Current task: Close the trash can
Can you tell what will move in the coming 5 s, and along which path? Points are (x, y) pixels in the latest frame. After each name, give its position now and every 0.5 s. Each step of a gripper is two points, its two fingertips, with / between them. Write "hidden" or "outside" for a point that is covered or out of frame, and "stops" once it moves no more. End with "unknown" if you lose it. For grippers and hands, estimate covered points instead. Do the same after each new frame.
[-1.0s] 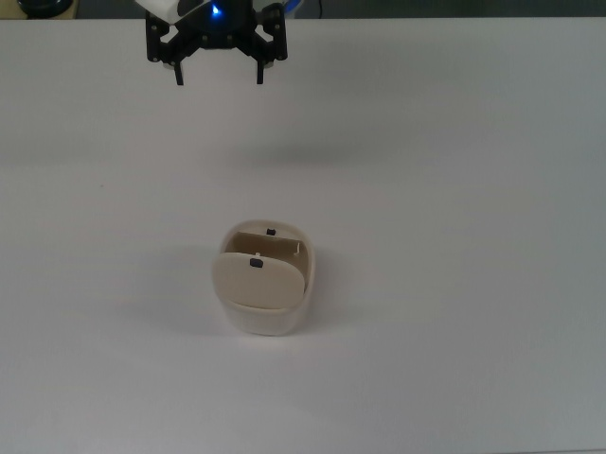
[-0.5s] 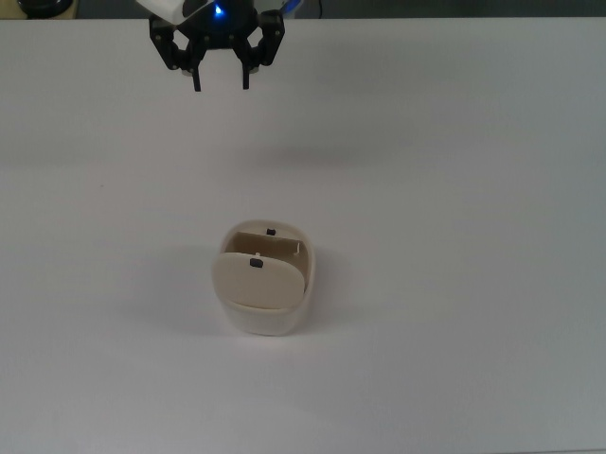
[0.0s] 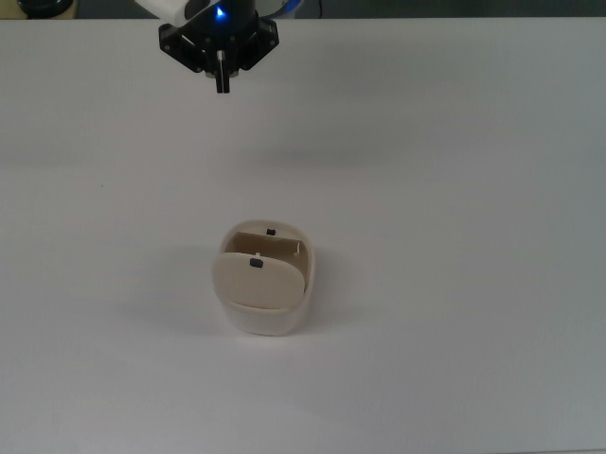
cream trash can lid: (259, 280) (259, 280) (259, 280) (260, 275) (262, 267) stops
gripper: (222, 90)/(226, 89) (224, 140)/(224, 140) (222, 227)/(223, 227) (234, 277)/(234, 277) (245, 244)/(246, 244) (278, 239)/(278, 239) (275, 239)/(276, 239) (256, 166)/(257, 166) (230, 99)/(237, 99) (208, 98)/(257, 97) (188, 87)/(261, 86)

